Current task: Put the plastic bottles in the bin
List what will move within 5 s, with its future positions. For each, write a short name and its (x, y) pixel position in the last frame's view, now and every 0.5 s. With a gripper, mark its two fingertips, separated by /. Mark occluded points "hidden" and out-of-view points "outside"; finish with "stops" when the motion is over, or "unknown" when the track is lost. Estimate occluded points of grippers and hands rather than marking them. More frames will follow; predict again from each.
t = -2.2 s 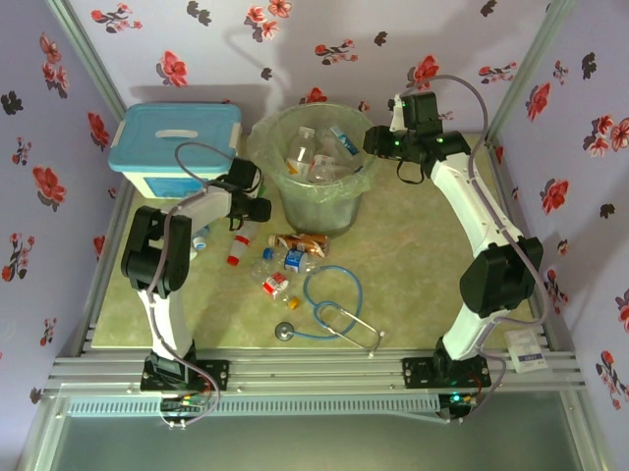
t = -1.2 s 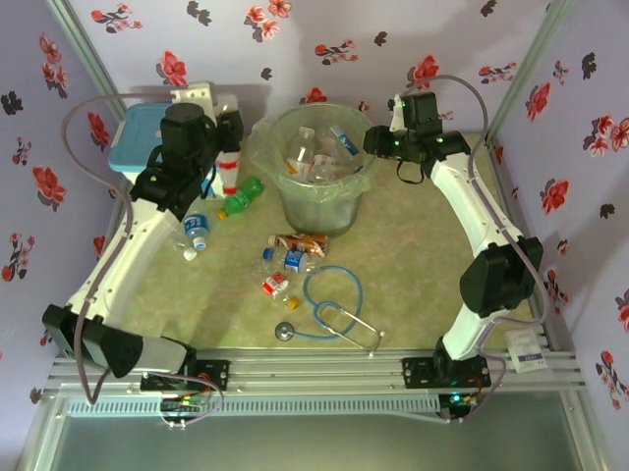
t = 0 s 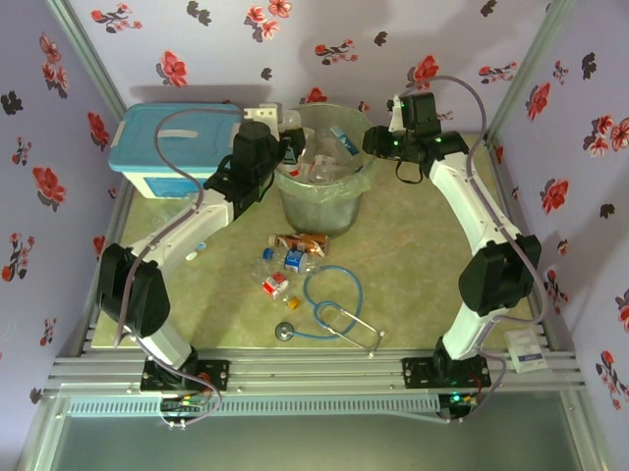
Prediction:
clear bottle with red cap: (291, 143) (289, 152) (287, 160) (289, 166) stops
clear bottle with white cap: (178, 235) hidden hidden hidden hidden (178, 235) (178, 235) (178, 235) (178, 234) (176, 209) (173, 155)
robot's left gripper: (282, 130)/(298, 130) (278, 132)/(311, 134) (299, 85)/(307, 87) (297, 148)/(298, 148) (300, 152)/(301, 153) (283, 123)/(302, 131) (167, 194)/(194, 188) (153, 240)/(174, 218) (166, 238)/(179, 219) (166, 229)/(175, 215) (167, 155)/(179, 144)

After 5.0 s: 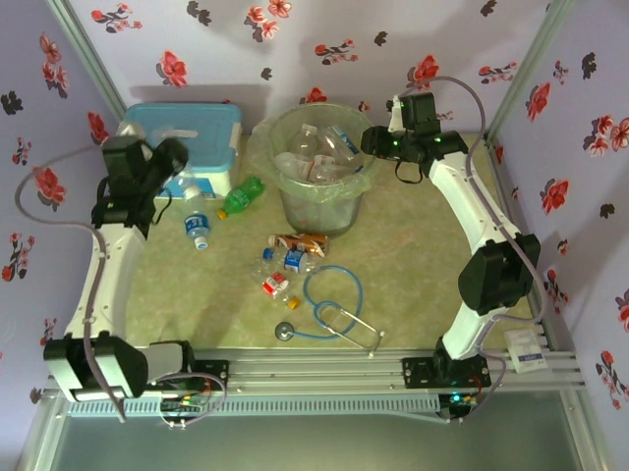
clear bottle with white cap: (173, 155) (262, 94) (302, 124) (302, 132) stops
water bottle with blue label: (196, 222) (195, 222) (199, 222) (199, 222) hidden (197, 222) (197, 221) (196, 221) (195, 221) (218, 194) (257, 149)
robot's left gripper: (166, 157)/(178, 146) (260, 81)/(276, 82) (299, 115)/(311, 119) (292, 121)/(318, 129) (294, 131)/(324, 140) (276, 105)/(313, 116) (175, 170)/(211, 160) (168, 227)/(198, 210) (181, 230)/(202, 217) (184, 226)/(200, 217) (174, 209)/(190, 199)
robot's right gripper: (365, 142)/(379, 145) (364, 145)/(378, 147) (365, 146)/(379, 149) (364, 145)/(378, 148) (364, 145)/(378, 148) (363, 143)/(381, 146) (363, 131)/(393, 135) (376, 133)/(408, 137) stops

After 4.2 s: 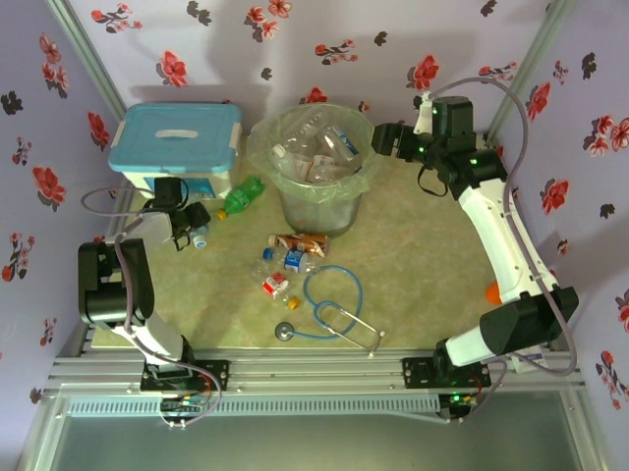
water bottle with blue label: (195, 221) (234, 176) (273, 130) (313, 85) (350, 113) (341, 135) (335, 151) (330, 155) (323, 157) stops
robot's left gripper: (183, 227)/(201, 217) (181, 223)/(197, 213) (179, 156)/(198, 150) (295, 88)/(314, 94) (333, 115)/(349, 118) (327, 124)/(355, 122) (262, 113)/(291, 110) (245, 147)/(270, 142) (256, 148)/(278, 143) stops
robot's right gripper: (378, 135)/(408, 140) (379, 135)/(408, 140) (376, 133)/(404, 139) (372, 134)/(400, 140) (377, 138)/(405, 145) (376, 127)/(404, 133) (336, 116)/(358, 118) (330, 125)/(347, 126) (323, 137)/(339, 138) (327, 125)/(349, 123) (310, 105)/(330, 104)

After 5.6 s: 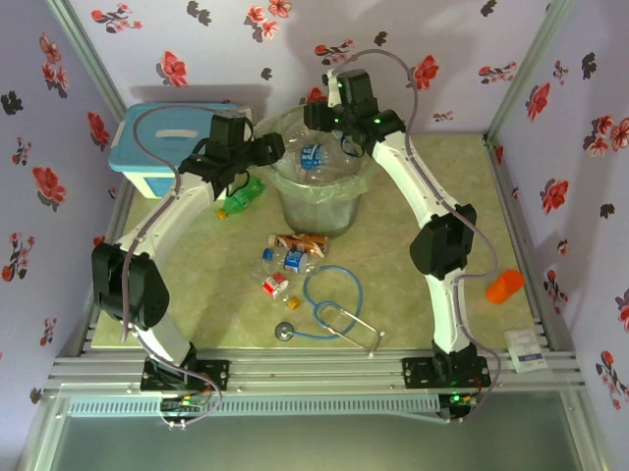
green bottle with yellow cap: (241, 196) (241, 196) (241, 196) (241, 196) (241, 196) (240, 193) (240, 196) (245, 200) (262, 204) stops
robot's left gripper: (258, 148)/(279, 143) (255, 147)/(279, 142) (237, 121)/(270, 119) (199, 208)/(228, 199) (207, 205)/(237, 200) (215, 203)/(241, 199) (224, 213)/(242, 210) (227, 214)/(242, 212) (219, 225)/(247, 221) (237, 215)/(267, 210) (254, 217)/(280, 210)
robot's right gripper: (307, 116)/(324, 115) (306, 118)/(327, 115) (342, 108)/(371, 106) (387, 136)/(414, 140) (393, 135)/(420, 141) (398, 133)/(425, 141) (400, 131)/(427, 138) (402, 130)/(429, 138) stops

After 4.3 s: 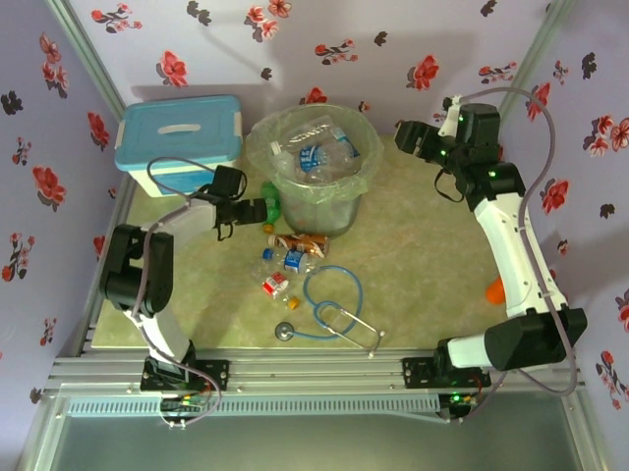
green bottle with yellow cap: (270, 205) (266, 205) (263, 204) (257, 200) (250, 182) (265, 179) (273, 178) (275, 175) (311, 126) (355, 100) (362, 122)
robot's left gripper: (228, 216)/(259, 212) (251, 214)/(280, 208) (253, 218)/(273, 212) (248, 217)/(264, 213) (246, 198)/(262, 199) (262, 195)/(278, 202) (268, 191)/(284, 199) (263, 187)/(288, 201) (253, 174)/(287, 184) (255, 157)/(289, 158) (253, 156)/(287, 155)
robot's right gripper: (403, 131)/(429, 139) (405, 130)/(432, 139) (406, 132)/(434, 141) (398, 133)/(425, 141) (332, 136)/(357, 137) (273, 150)/(298, 148) (259, 156)/(282, 155) (260, 153)/(277, 153) (305, 89)/(320, 94) (358, 64)/(378, 68) (356, 92)/(378, 87)

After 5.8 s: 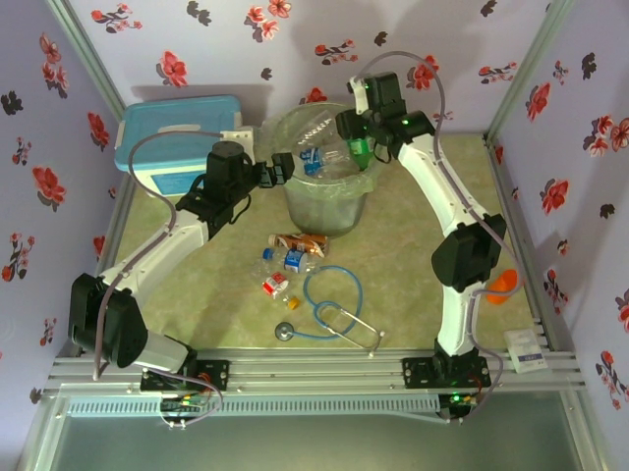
robot's left gripper: (252, 158)/(286, 156) (251, 158)/(285, 156) (249, 159)/(283, 157) (249, 159)/(283, 157) (249, 159)/(283, 157) (249, 159)/(283, 157) (244, 163)/(279, 161) (236, 171)/(271, 169) (218, 207)/(254, 205) (227, 265)/(259, 252) (250, 295)/(275, 275)
robot's right gripper: (342, 124)/(362, 118) (341, 124)/(362, 118) (341, 122)/(369, 114) (352, 120)/(371, 116) (342, 120)/(357, 117) (338, 123)/(363, 118) (343, 122)/(372, 116) (350, 118)/(366, 116) (346, 118)/(368, 115) (361, 124)/(398, 120) (370, 132)/(406, 131)

